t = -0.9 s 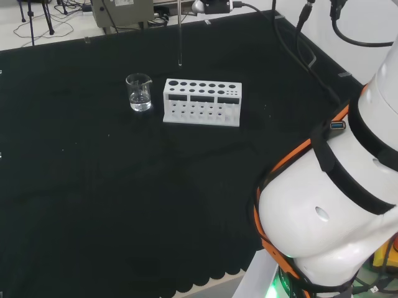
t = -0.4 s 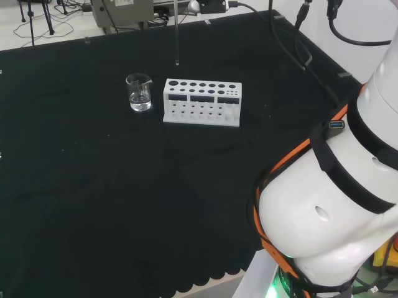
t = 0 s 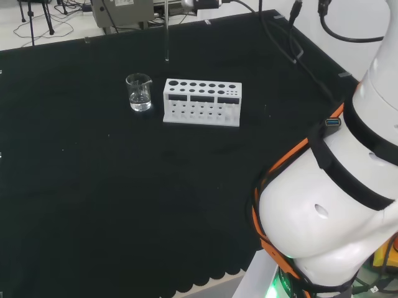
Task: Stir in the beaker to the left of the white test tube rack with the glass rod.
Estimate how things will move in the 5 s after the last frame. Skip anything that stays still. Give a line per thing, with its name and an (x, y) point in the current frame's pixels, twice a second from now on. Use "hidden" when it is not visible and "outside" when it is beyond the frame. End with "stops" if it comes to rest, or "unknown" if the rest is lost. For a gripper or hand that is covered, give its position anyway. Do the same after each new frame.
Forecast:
glass rod: (167, 22) (146, 19) (133, 25) (126, 30) (130, 34) (137, 38) (137, 39) (137, 40) (137, 45) (138, 56) (138, 64)
robot's hand: outside outside outside outside outside outside (122, 2) (121, 5) (125, 12) (131, 21) (116, 28)

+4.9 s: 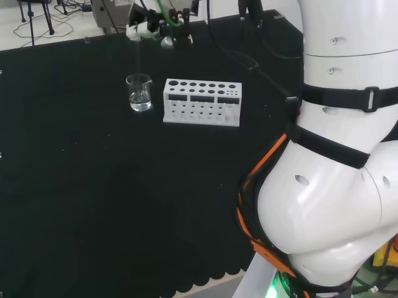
glass rod: (138, 65) (136, 62) (137, 61) (139, 62) (130, 61) (129, 60) (131, 62) (134, 64) (136, 65) stops
robot's hand: (121, 29) (108, 25) (118, 25) (121, 29) (108, 26) (110, 25) (125, 28) (118, 29) (106, 31) (118, 28) (120, 31)

